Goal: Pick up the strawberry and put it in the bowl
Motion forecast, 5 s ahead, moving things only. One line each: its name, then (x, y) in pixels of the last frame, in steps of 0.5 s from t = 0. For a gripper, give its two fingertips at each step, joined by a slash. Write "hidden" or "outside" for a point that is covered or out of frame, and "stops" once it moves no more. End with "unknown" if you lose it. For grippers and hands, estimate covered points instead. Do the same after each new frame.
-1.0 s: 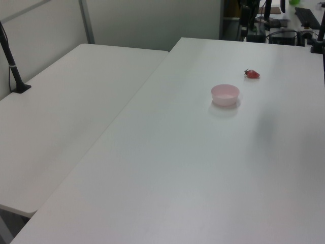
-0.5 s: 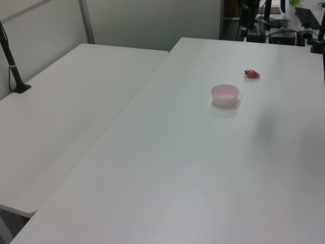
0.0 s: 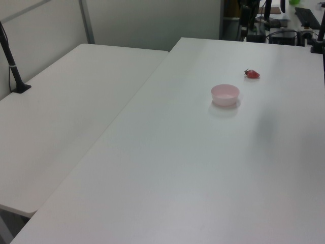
red strawberry: (252, 74) (252, 74) (252, 74) (252, 74) (252, 74) (248, 74) (231, 78) (224, 85) (225, 94) stops
gripper: (251, 29)/(244, 37) (255, 27)/(253, 36) (263, 40)/(259, 49) (261, 56)/(256, 65) (255, 73)/(251, 79) (250, 73)/(247, 77) (230, 77)/(228, 81) (226, 86)/(223, 89) (229, 83)/(223, 91) (252, 38)/(243, 46) (257, 31)/(247, 39)

